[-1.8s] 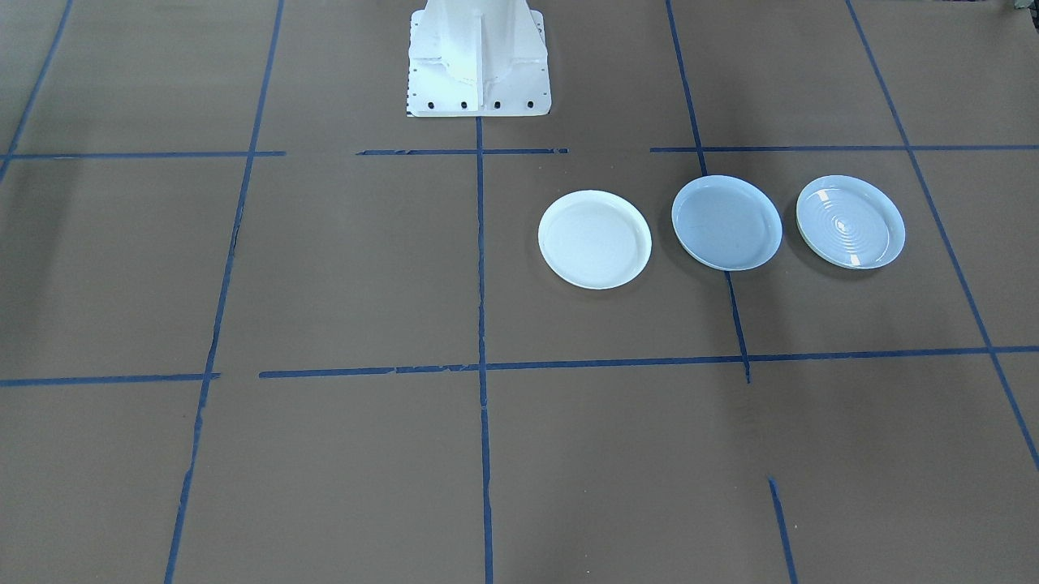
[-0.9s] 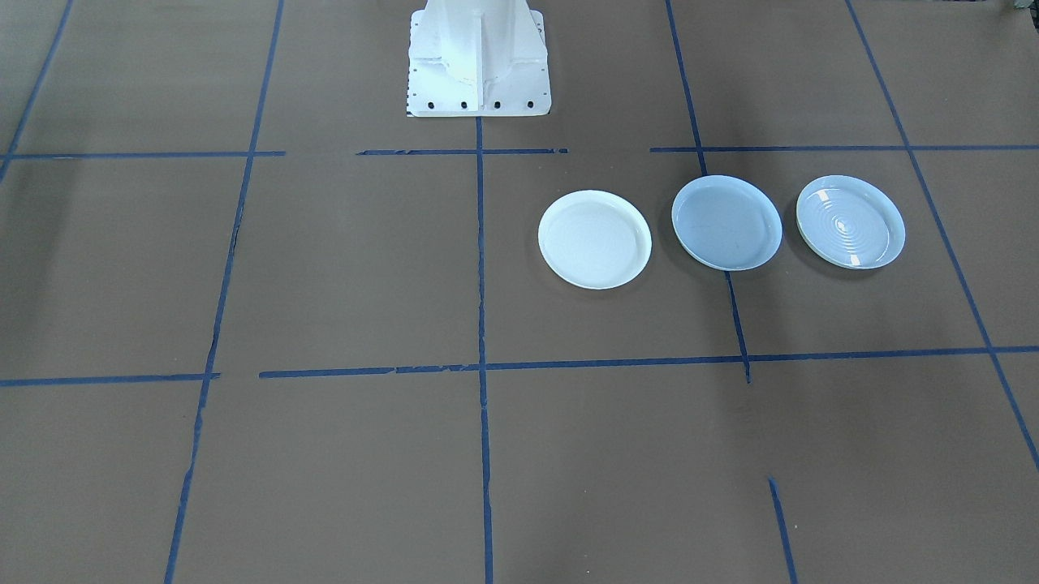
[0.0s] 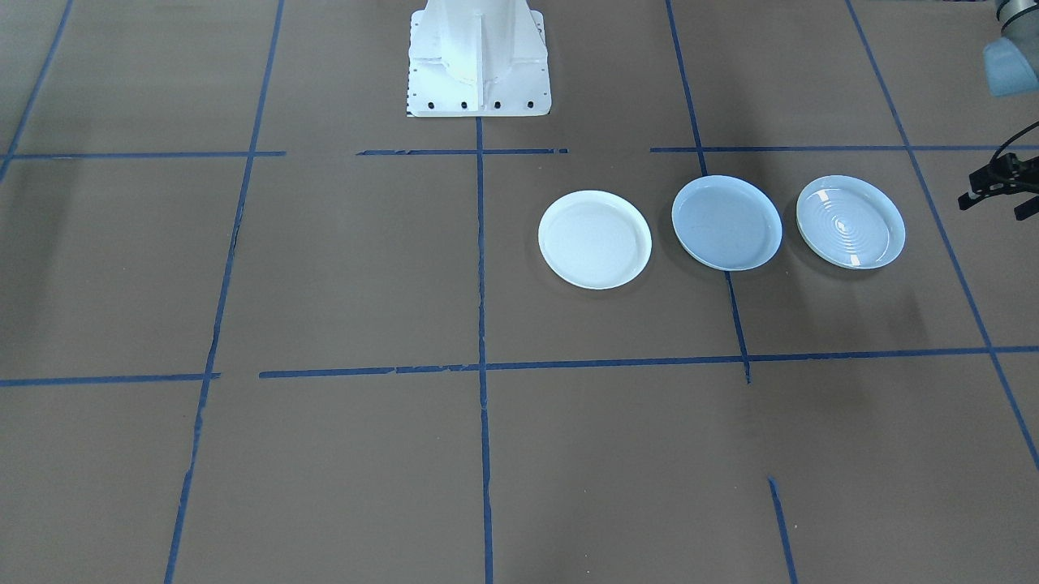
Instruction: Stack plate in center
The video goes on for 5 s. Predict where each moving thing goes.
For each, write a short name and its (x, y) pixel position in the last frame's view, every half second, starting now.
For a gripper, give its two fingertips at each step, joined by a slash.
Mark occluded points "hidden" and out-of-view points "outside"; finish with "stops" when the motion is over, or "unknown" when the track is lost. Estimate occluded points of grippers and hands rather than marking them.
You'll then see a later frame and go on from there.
light blue plate: (851, 222) (851, 222) (851, 222) (852, 221) (854, 220) (854, 218) (842, 208) (832, 210) (816, 213) (768, 213) (741, 215)
gripper: (958, 200)/(963, 209) (926, 206)/(931, 216) (895, 213)/(898, 223) (892, 217)/(895, 225) (894, 220)/(897, 227) (895, 221)/(898, 227) (888, 209)/(891, 216) (878, 207)/(881, 214) (863, 206)/(866, 212) (813, 205)/(816, 211) (785, 204)/(788, 211)

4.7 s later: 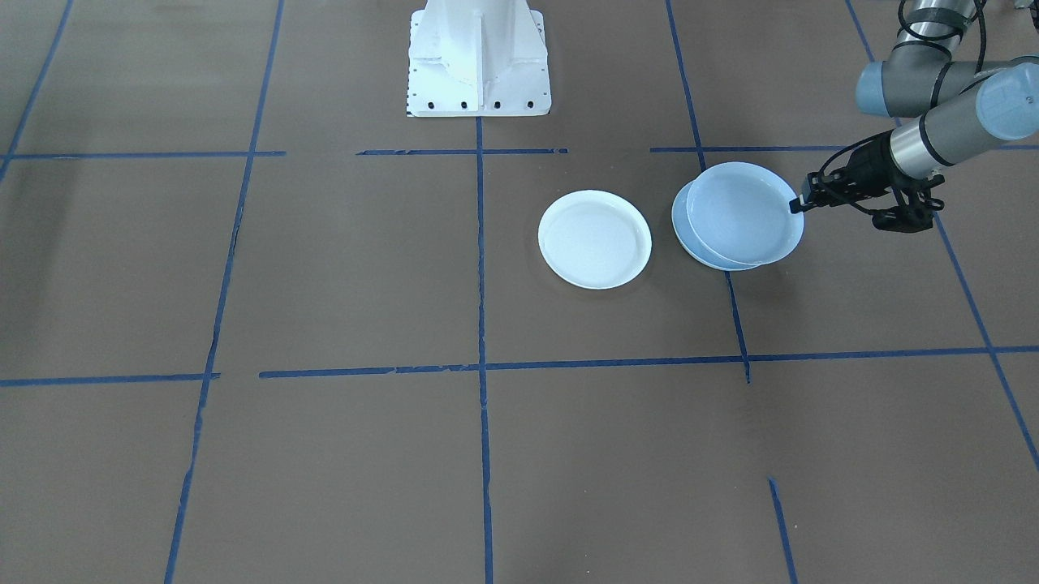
white plate: (594, 240) (594, 240) (594, 240) (594, 240) (594, 240) (594, 240) (594, 240) (594, 240) (591, 242) (600, 236) (632, 214)
gripper: (789, 204)/(792, 211) (781, 203)/(784, 211) (773, 201)/(776, 211) (725, 193)/(729, 202) (671, 182)/(675, 192) (648, 191)/(653, 201) (627, 201)/(633, 211) (611, 209)/(618, 219) (616, 210)/(620, 218) (632, 206)/(635, 213) (671, 192)/(675, 198)

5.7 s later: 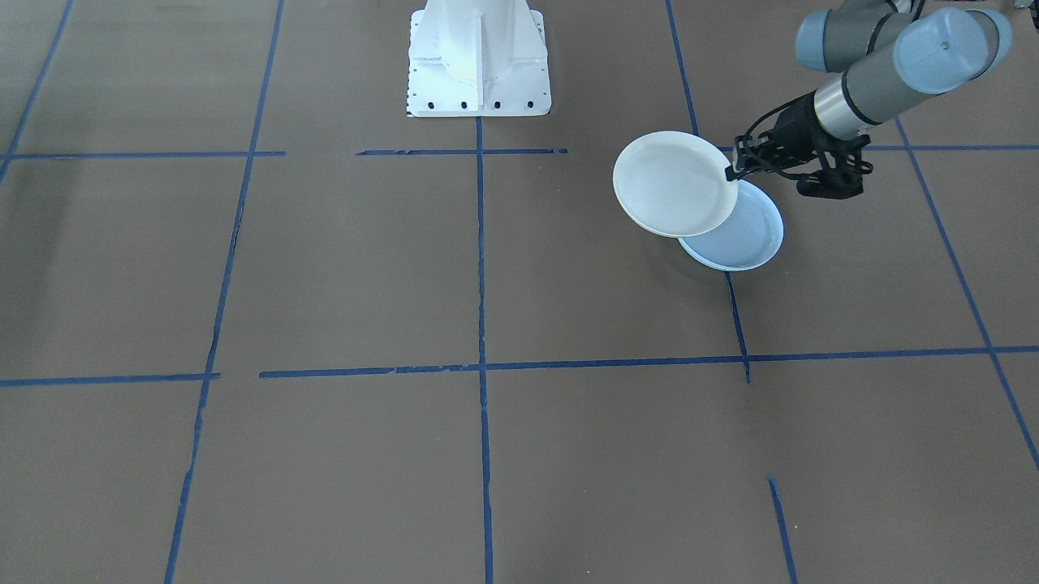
white plate: (675, 185) (716, 187) (732, 193) (735, 200) (738, 207) (733, 214) stops
gripper: (726, 172)/(729, 178) (765, 178)/(768, 184) (781, 184)/(784, 191) (783, 191)/(786, 197) (786, 198)/(789, 204) (781, 198)/(785, 206) (819, 201)/(824, 210) (952, 210)/(957, 219) outside outside outside

